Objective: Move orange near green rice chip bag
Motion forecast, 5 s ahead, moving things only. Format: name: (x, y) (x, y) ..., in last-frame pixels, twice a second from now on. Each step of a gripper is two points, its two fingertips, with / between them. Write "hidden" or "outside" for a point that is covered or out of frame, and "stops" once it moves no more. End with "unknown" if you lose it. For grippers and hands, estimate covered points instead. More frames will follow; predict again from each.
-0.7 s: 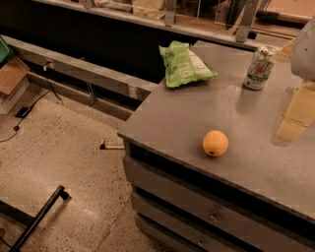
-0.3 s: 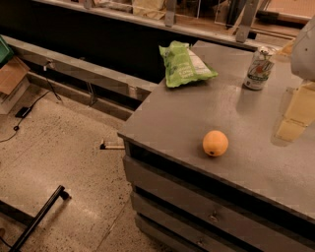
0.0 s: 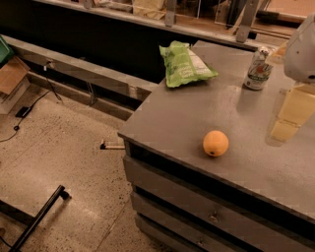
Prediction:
orange: (216, 143) (216, 143) (216, 143) (216, 143) (216, 143) (217, 140) (216, 125) (215, 103) (214, 81) (207, 83) (200, 88)
robot gripper: (274, 142)/(266, 62) (255, 150)/(248, 80) (239, 159)/(233, 92) (225, 166)/(219, 105) (213, 161)/(208, 127) (212, 155)/(210, 127) (210, 138)/(211, 114) (208, 114)/(211, 95) (205, 90)/(212, 75) (197, 91)/(207, 77) (190, 95)/(201, 82)

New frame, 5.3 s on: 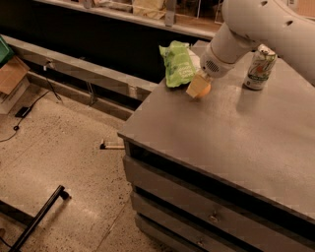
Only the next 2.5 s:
silver and green soda can: (260, 68) (260, 68) (260, 68) (260, 68) (265, 69) (272, 69)
robot gripper: (190, 95)/(202, 82) (190, 96)/(203, 79) (183, 104)/(205, 73) (199, 102)/(220, 68) (217, 97)/(238, 64) (235, 91)/(257, 59)

